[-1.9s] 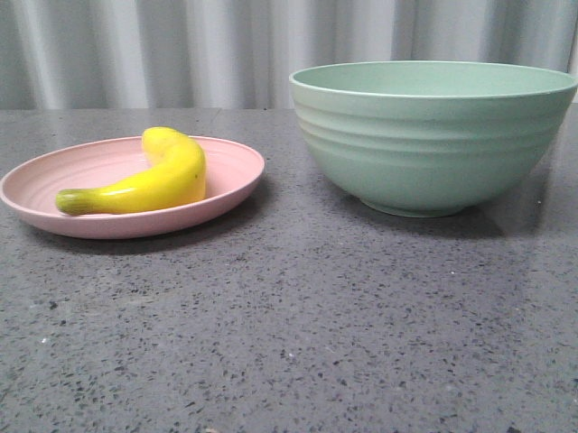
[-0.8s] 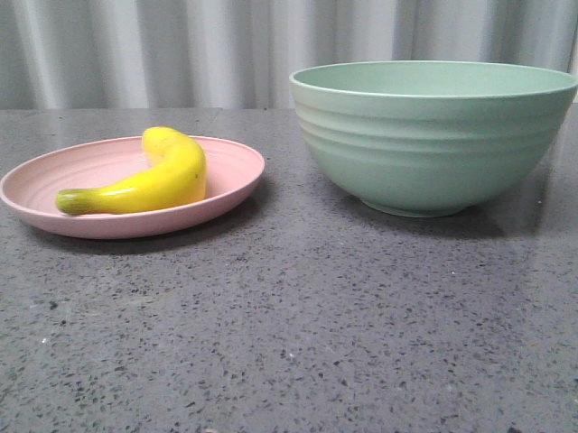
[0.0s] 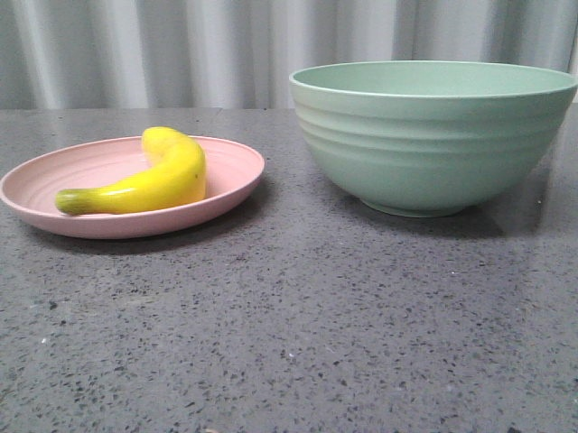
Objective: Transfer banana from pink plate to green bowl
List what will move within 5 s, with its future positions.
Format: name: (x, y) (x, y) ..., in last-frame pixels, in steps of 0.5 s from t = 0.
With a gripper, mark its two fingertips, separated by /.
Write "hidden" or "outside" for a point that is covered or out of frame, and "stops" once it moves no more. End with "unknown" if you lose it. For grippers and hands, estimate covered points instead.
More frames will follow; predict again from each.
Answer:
left black gripper: outside outside outside outside outside outside outside outside (98, 56)/(23, 60) (145, 114)/(66, 109) (192, 172)/(109, 159)

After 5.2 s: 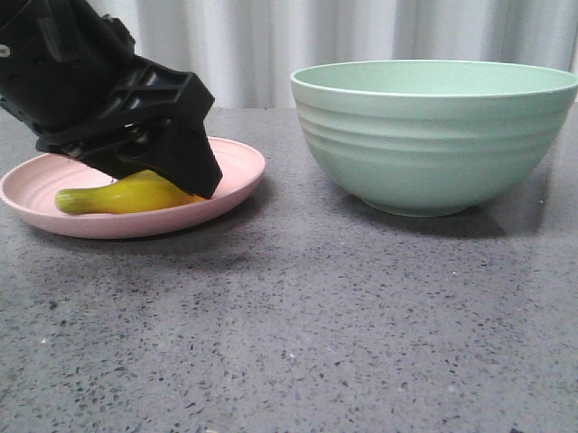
yellow banana: (157, 180) (162, 179) (167, 179) (165, 143) (163, 108) (190, 62) (246, 44) (286, 42) (307, 36) (311, 33) (321, 32)
left black gripper: (210, 195)/(126, 179) (205, 193)/(137, 179) (199, 191)/(148, 179) (198, 149)/(142, 136) (197, 108)/(137, 93) (227, 62)/(166, 47) (290, 43)/(224, 29) (335, 40)/(266, 25) (358, 34)/(287, 18) (362, 30)/(290, 14) outside
right black gripper: outside outside outside outside outside outside outside (372, 2)/(423, 26) (349, 28)/(399, 57) (346, 29)/(392, 51) (354, 25)/(399, 45)

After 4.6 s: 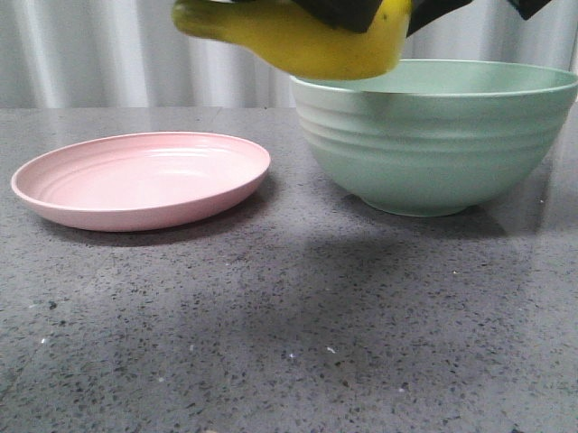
yellow banana: (312, 32) (323, 32) (397, 2) (416, 57) (431, 103) (428, 110) stops
right black gripper: (348, 27)/(392, 47) (356, 24)/(401, 45) outside outside (416, 44)/(472, 64) (409, 41)/(470, 71) outside outside outside outside outside

